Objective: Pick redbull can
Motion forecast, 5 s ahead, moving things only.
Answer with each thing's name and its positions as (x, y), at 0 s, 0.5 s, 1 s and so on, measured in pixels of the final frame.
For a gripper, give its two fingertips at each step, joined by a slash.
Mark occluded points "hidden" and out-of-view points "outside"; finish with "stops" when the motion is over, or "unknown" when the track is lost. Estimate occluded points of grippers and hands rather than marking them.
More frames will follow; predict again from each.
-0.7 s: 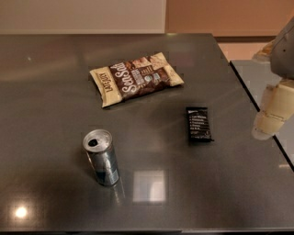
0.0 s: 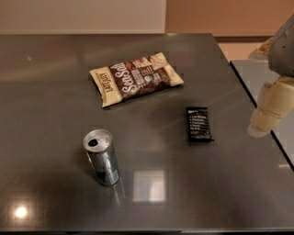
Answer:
silver and blue Red Bull can: (102, 157) (102, 157) (102, 157) (102, 157) (102, 157) (102, 157) (102, 157) (102, 157) (101, 154) (101, 150) (104, 145)
robot gripper: (255, 134)/(249, 57) (237, 131)/(232, 57) (219, 128)/(215, 57) (192, 134)/(188, 62) (164, 145)/(160, 68) (142, 161)/(134, 80) (127, 172)/(115, 90) (117, 179)/(101, 99) (106, 170)/(92, 119) (99, 157)/(89, 134) (103, 151)/(93, 129)

